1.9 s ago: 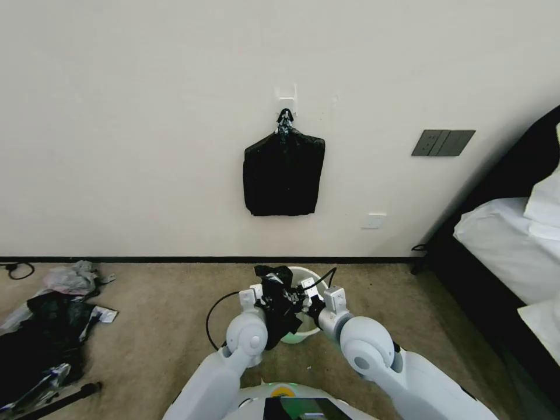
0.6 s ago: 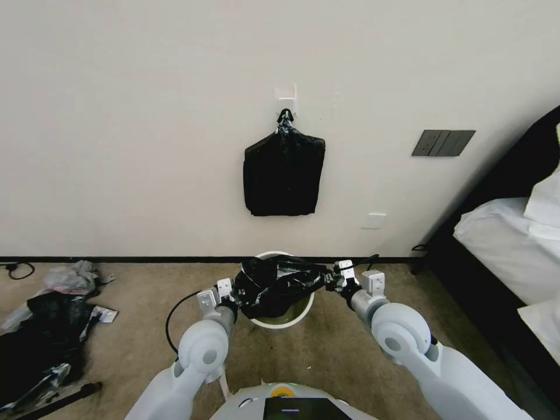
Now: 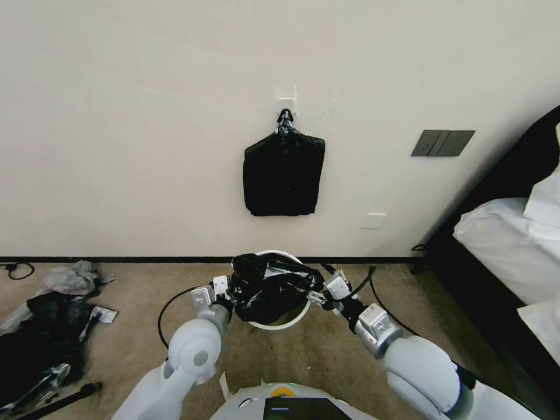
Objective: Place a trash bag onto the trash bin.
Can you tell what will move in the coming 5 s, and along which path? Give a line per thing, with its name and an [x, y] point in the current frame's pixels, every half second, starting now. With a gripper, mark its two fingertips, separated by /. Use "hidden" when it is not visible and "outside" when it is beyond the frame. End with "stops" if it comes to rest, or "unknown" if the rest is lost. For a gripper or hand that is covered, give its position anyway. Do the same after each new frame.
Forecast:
black plastic trash bag: [272, 288] [271, 291] [275, 303] [280, 304] [280, 302] [280, 298] [285, 293] [288, 290] [289, 289] [280, 285] [270, 279]
green trash bin with white rim: [272, 292] [274, 297] [277, 305] [282, 309] [281, 307] [280, 307] [285, 308] [287, 306] [288, 303] [280, 296] [270, 289]
robot's left gripper: [240, 284]/[241, 284] [240, 281]/[241, 281] [244, 286]/[245, 286] [249, 291]/[249, 291] [247, 290]/[247, 290] [246, 287]/[247, 287] [253, 281]/[254, 281] [251, 271]/[252, 271] [254, 268]/[254, 268] [245, 268]/[245, 268] [235, 265]/[235, 265]
robot's right gripper: [322, 265]/[303, 279] [312, 261]/[294, 288] [303, 256]/[291, 284] [288, 255]/[279, 281] [283, 263]/[278, 274] [287, 261]/[287, 261] [304, 249]/[304, 249] [316, 257]/[316, 257] [318, 265]/[318, 265] [327, 252]/[317, 261] [342, 236]/[317, 252]

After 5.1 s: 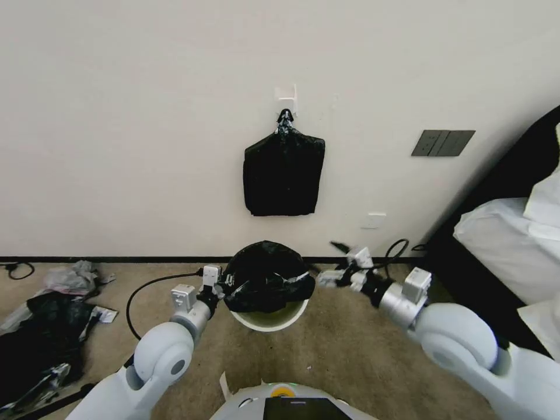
black plastic trash bag: [268, 278] [276, 285] [279, 288] [279, 288] [270, 274] [267, 270] [263, 265] [261, 264] [261, 262] [260, 261] [264, 265]
green trash bin with white rim: [268, 288] [276, 295] [279, 299] [279, 299] [270, 284] [266, 276] [262, 268] [260, 264] [259, 262] [259, 261] [263, 265]
robot's left gripper: [236, 265]/[236, 265] [248, 268]/[249, 268] [250, 268]/[251, 268] [250, 268]/[250, 268] [240, 263]/[240, 263] [231, 252]/[231, 252] [227, 249]/[228, 249] [227, 251]/[228, 251] [229, 252]/[230, 252] [226, 247]/[226, 247] [232, 250]/[232, 250]
robot's right gripper: [332, 241]/[308, 259] [306, 280]/[285, 302] [298, 293]/[285, 308] [293, 297]/[291, 299] [294, 291]/[294, 291] [294, 282]/[293, 282] [283, 296]/[283, 296] [280, 305]/[280, 305] [285, 298]/[282, 304] [292, 279]/[278, 305] [297, 271]/[273, 291]

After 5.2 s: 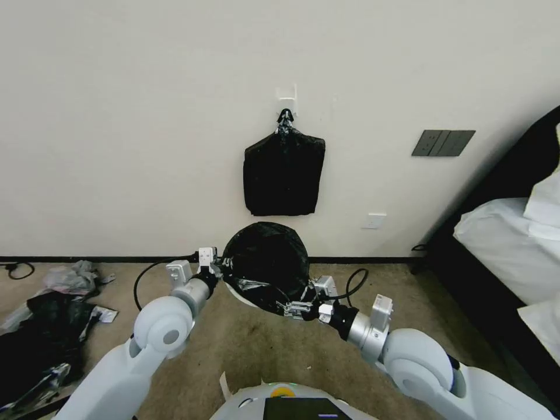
black plastic trash bag: [266, 267] [268, 269] [270, 269] [269, 266] [271, 265] [272, 265] [271, 267] [267, 263] [266, 263] [272, 277] [277, 284]
green trash bin with white rim: [266, 267] [268, 269] [270, 269] [269, 264] [271, 263] [272, 265] [271, 267] [267, 264] [266, 265] [272, 278] [277, 285]
robot's left gripper: [234, 252]/[234, 252] [236, 256]/[236, 256] [236, 255]/[237, 255] [237, 252]/[237, 252] [239, 255]/[239, 255] [240, 261]/[240, 261] [239, 262]/[239, 262] [238, 259]/[238, 259] [231, 255]/[232, 255] [239, 267]/[239, 267] [246, 272]/[246, 272]
robot's right gripper: [292, 274]/[271, 293] [279, 288]/[271, 296] [273, 296]/[273, 296] [264, 310]/[264, 311] [267, 304]/[267, 304] [273, 300]/[273, 300] [275, 304]/[275, 304] [280, 305]/[269, 314] [293, 303]/[270, 324] [291, 288]/[279, 295] [280, 278]/[280, 278]

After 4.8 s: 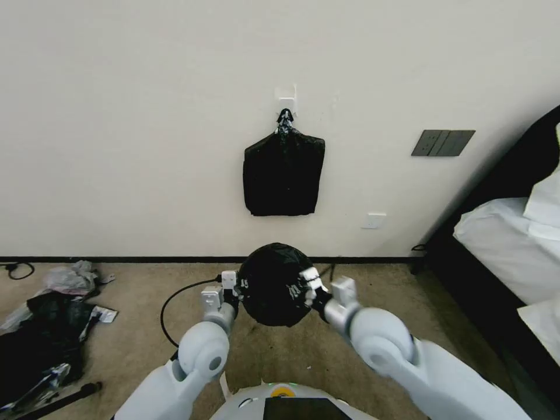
robot's right gripper: [287, 279]/[283, 280] [276, 278]/[275, 278] [274, 280]/[274, 280] [268, 280]/[268, 280] stops

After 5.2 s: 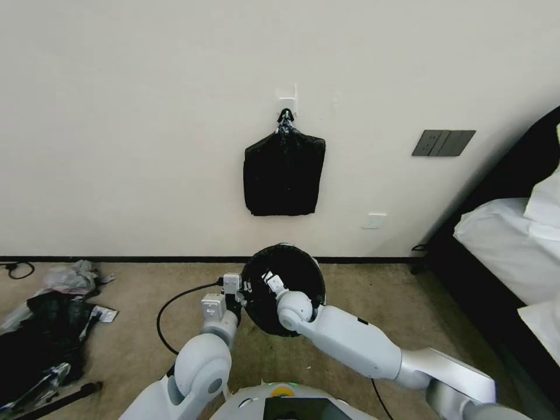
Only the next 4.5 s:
black plastic trash bag: [283, 291] [283, 291] [280, 284] [283, 288] [279, 296] [277, 303] stops
green trash bin with white rim: [283, 291] [283, 291] [280, 284] [283, 289] [279, 297] [277, 305] stops
robot's left gripper: [248, 273]/[249, 273] [249, 272]/[249, 272] [245, 269]/[246, 269] [248, 274]/[248, 274] [246, 285]/[246, 285] [246, 297]/[247, 297] [246, 298]/[254, 295] [222, 280]/[247, 278] [195, 272]/[228, 275] [189, 285]/[224, 287]
robot's right gripper: [267, 283]/[267, 283] [267, 283]/[267, 283] [273, 281]/[267, 285] [274, 270]/[254, 284] [297, 267]/[270, 280] [305, 266]/[277, 276] [310, 267]/[282, 276] [320, 262]/[292, 268] [360, 267]/[327, 270] [364, 280]/[328, 282]

